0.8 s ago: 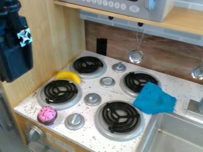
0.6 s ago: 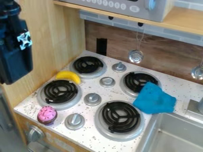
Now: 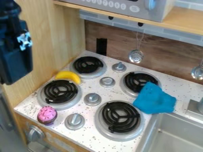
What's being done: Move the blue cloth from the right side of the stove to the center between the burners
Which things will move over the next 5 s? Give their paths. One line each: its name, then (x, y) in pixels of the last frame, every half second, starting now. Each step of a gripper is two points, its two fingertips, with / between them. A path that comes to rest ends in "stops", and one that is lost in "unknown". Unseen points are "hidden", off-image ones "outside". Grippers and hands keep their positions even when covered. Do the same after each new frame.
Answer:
blue cloth: (154, 100) (154, 100) (154, 100) (154, 100) (154, 100) (154, 100) (148, 99) (133, 95) (118, 92) (105, 89) (102, 88)
black robot gripper: (2, 82)/(9, 83) (50, 79)/(72, 93) (80, 85)/(100, 95) (110, 92)/(129, 98) (124, 94)/(143, 100) (135, 96)/(153, 103) (134, 96)/(152, 103) (117, 93)/(134, 100) (99, 90)/(116, 96) (88, 88)/(104, 94) (101, 90)/(117, 96)

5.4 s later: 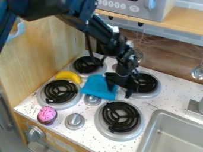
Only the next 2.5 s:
black robot gripper: (111, 91)/(127, 98) (104, 86)/(121, 94) (98, 82)/(115, 90) (95, 83)/(112, 90) (95, 87)/(110, 93) (94, 90)/(108, 96)

